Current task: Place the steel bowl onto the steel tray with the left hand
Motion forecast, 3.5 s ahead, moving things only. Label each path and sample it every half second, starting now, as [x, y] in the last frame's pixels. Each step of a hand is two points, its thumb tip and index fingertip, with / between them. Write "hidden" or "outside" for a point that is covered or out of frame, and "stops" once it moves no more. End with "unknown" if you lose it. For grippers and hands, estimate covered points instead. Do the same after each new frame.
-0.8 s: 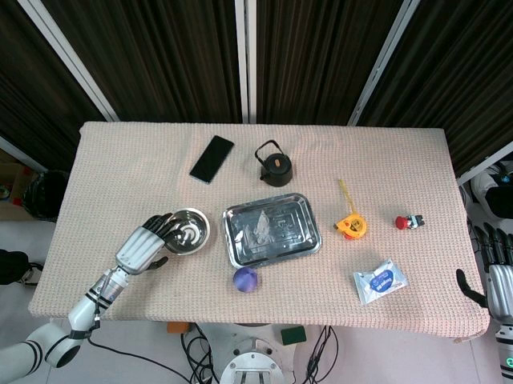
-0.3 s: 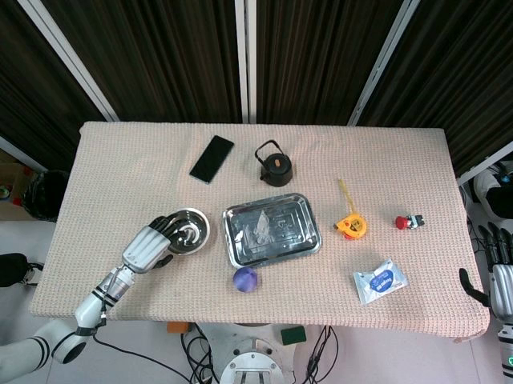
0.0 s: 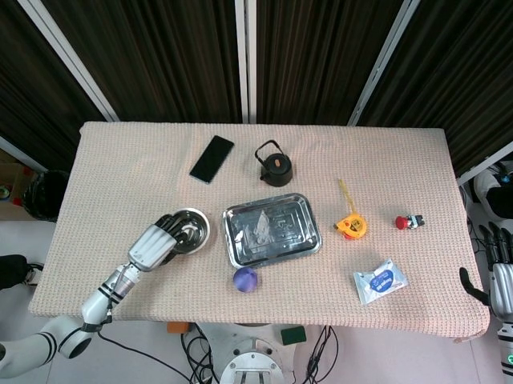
steel bowl: [187, 231] [193, 226] [223, 221] [252, 223] [276, 226] [283, 223] stops
left robot hand: [176, 253]/[187, 234] [179, 245]/[187, 232] [209, 231]/[216, 220] [241, 233]/[250, 219] [263, 236]/[275, 219] [256, 234]/[273, 213] [204, 234]/[222, 202] [106, 242]/[108, 197]
right robot hand: [463, 269]/[481, 226] [465, 269]/[484, 226] [470, 269]/[492, 226] [474, 269]/[497, 226] [478, 269]/[502, 227] [482, 267]/[507, 226] [478, 268]/[501, 225] [473, 272]/[492, 230]

